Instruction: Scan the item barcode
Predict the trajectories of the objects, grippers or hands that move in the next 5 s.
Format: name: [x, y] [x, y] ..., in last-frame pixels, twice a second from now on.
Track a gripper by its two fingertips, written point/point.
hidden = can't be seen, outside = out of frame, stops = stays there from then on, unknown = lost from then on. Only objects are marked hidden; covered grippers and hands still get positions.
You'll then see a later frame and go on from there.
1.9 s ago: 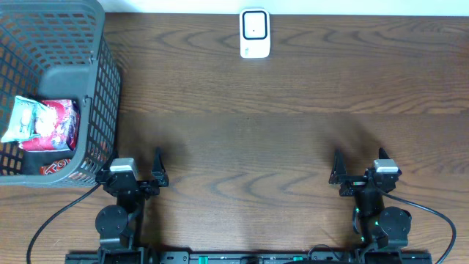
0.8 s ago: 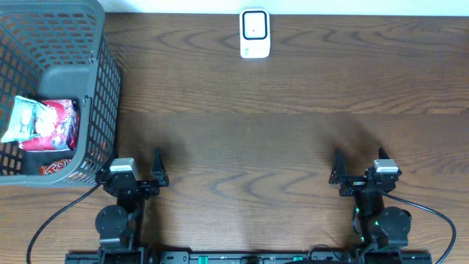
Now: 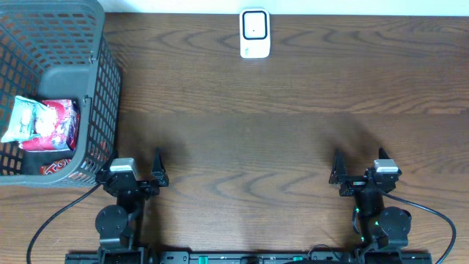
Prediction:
robot's left gripper: [118, 150]/[157, 149] [118, 150]/[157, 149] [118, 150]/[157, 149] [118, 150]/[157, 149] [146, 139]/[178, 154] [104, 131]/[151, 162] [77, 34]/[135, 45] outside/[36, 52] outside/[30, 74] [6, 97]/[49, 85] [33, 113]/[70, 110]

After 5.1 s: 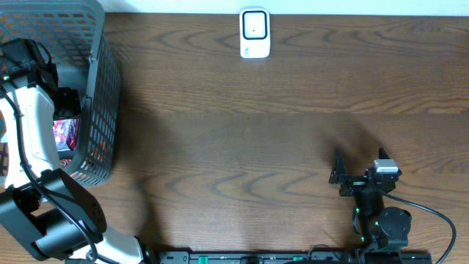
red and purple packet: [50, 125] [50, 125] [50, 125] [47, 101] [75, 67] [157, 75] [238, 83] [284, 105] stops
teal wrapped packet: [23, 120] [23, 120] [23, 120] [36, 115] [55, 110] [57, 112] stops
robot's left gripper: [34, 113]/[70, 110] [44, 120]/[80, 121] [56, 126]/[83, 130] [65, 125]/[66, 125] [29, 27]/[30, 26] outside [247, 68]/[248, 68] [265, 104]/[287, 103] [127, 20]/[163, 12] outside/[21, 69] [36, 121]/[53, 90]

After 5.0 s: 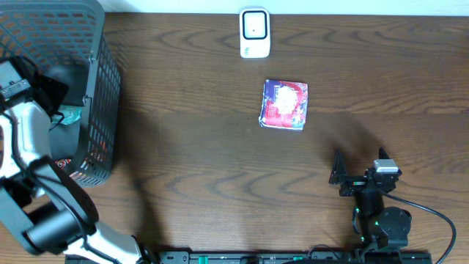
red and purple packet: [284, 105] [284, 105] [284, 105] [284, 105] [284, 105] [285, 105] [292, 107] [311, 113] stops
teal wrapped packet: [59, 114] [46, 89] [33, 64] [20, 39] [186, 51] [245, 94] [263, 108] [273, 108] [264, 107] stops
robot's left gripper: [36, 121]/[53, 90] [61, 119]/[71, 93] [58, 101]/[60, 99] [2, 33]/[4, 29] [205, 47]/[209, 47] [244, 100]/[247, 101] [265, 112]/[268, 114] [274, 108]/[277, 109] [264, 103]/[277, 105] [221, 44]/[239, 46] outside/[37, 33]

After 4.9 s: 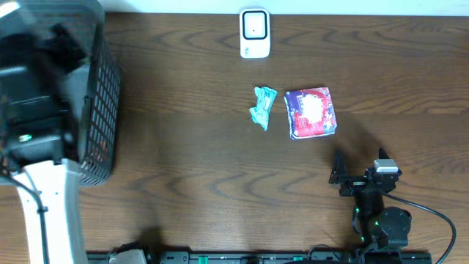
red-brown candy bar: hidden [69, 163] [69, 163] [69, 163] [65, 147] [49, 39] [116, 47] [205, 89] [278, 121] stops
small orange packet: hidden hidden hidden [86, 167] [85, 168] [84, 159] stops
robot's left gripper: [32, 33]/[65, 17] [20, 130]/[45, 98] [49, 166]/[63, 134] [58, 177]/[68, 153] [56, 156]/[57, 155] outside [173, 4]/[174, 4] [257, 73]/[258, 74] [269, 93]/[285, 97] [214, 25]/[234, 28] [21, 57]/[51, 34]

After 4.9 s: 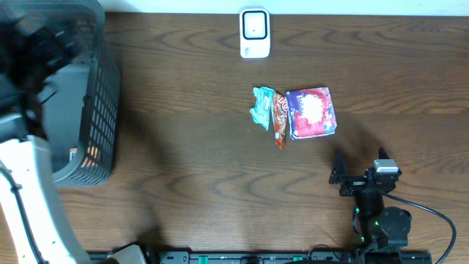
small orange packet: [84, 156] [84, 156] [84, 156] [84, 156] hidden [9, 36] [69, 56] [144, 82] [219, 108] [234, 112] [234, 111]
robot's left gripper: [40, 34]/[70, 18] [32, 117]/[53, 85] [61, 143]/[78, 111] [73, 167]/[86, 136] [81, 155]/[82, 153] outside [165, 17]/[171, 15] [241, 86]/[247, 86] [228, 103]/[247, 106] [140, 87]/[184, 82] [129, 111]/[174, 107]

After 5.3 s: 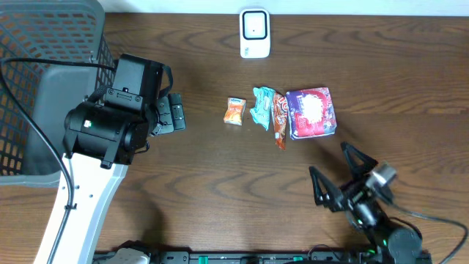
red and purple packet: [311, 113] [311, 113] [311, 113] [311, 113] [311, 113] [311, 114] [339, 97] [362, 89] [325, 109] [308, 106] [308, 106]
robot's right gripper: [313, 166]/[340, 145] [326, 186]/[358, 150] [336, 119]/[380, 105] [316, 103]/[348, 96] [319, 104]/[341, 102] [319, 116]/[320, 116] [362, 85]/[362, 85] [369, 96]/[372, 95] [302, 98]/[325, 93] [328, 76]/[361, 73] [314, 104]/[330, 107]

